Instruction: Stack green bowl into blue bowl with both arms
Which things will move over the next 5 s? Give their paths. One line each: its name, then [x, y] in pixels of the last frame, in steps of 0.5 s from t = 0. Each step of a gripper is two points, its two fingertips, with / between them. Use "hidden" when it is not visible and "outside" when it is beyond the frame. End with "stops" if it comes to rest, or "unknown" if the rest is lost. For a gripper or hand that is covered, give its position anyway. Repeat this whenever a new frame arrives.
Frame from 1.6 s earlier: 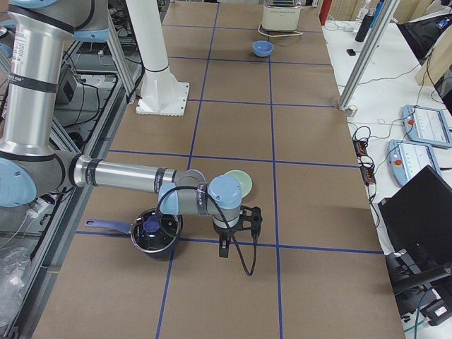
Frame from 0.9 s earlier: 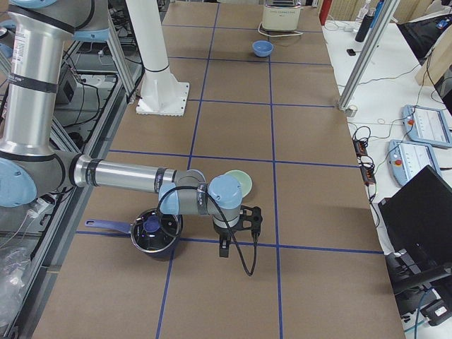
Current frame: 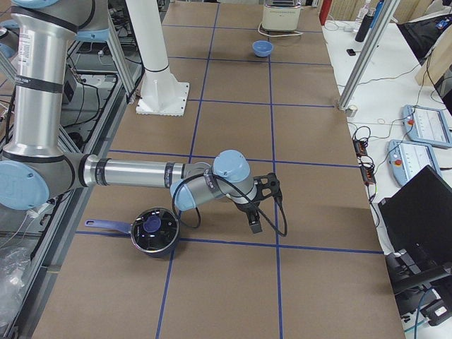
blue bowl: [263, 49] [263, 49] [263, 49] [262, 49] [262, 49] [261, 49] [264, 52] [262, 64] [255, 81] [250, 96] [250, 97]
right gripper: [257, 233]/[256, 228] [262, 209]/[261, 204] [267, 185]/[266, 180] [268, 175]/[268, 170] stops
left gripper: outside outside [264, 31]/[264, 28] [264, 34]/[264, 31] [264, 39]/[264, 36] [263, 44]/[263, 41] [266, 47]/[266, 44] [263, 58]/[263, 56] [256, 75]/[256, 73] [251, 89]/[251, 86] [251, 91]/[251, 87]

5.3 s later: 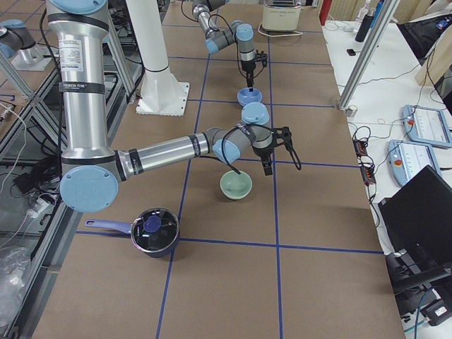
green bowl: [236, 184] [236, 184] [236, 184] [236, 184] [236, 184] [236, 184] [235, 184] [241, 158] [252, 116] [260, 83] [256, 88]
right gripper: [269, 175]/[268, 170] [262, 185]/[261, 179] [254, 195]/[254, 189] [248, 201]/[247, 195] [245, 201]/[244, 195] [241, 201]/[241, 195] [240, 200]/[239, 195] [245, 173]/[244, 169] [252, 129]/[252, 126] [257, 95]/[258, 92] [253, 98]/[254, 95]

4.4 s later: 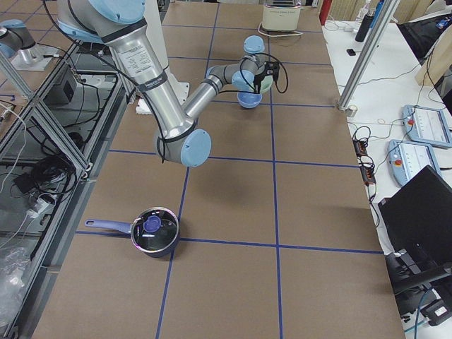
green bowl: [261, 83] [257, 87] [252, 91] [248, 95] stops
right gripper: [258, 94]/[258, 91] [254, 98]/[254, 95] [250, 101]/[250, 98] [247, 105]/[247, 102] [251, 107]/[250, 103] [259, 123]/[258, 118] [271, 156]/[271, 150] [284, 188]/[284, 183] [260, 243]/[260, 236] [248, 262]/[248, 255] [244, 266]/[244, 260]

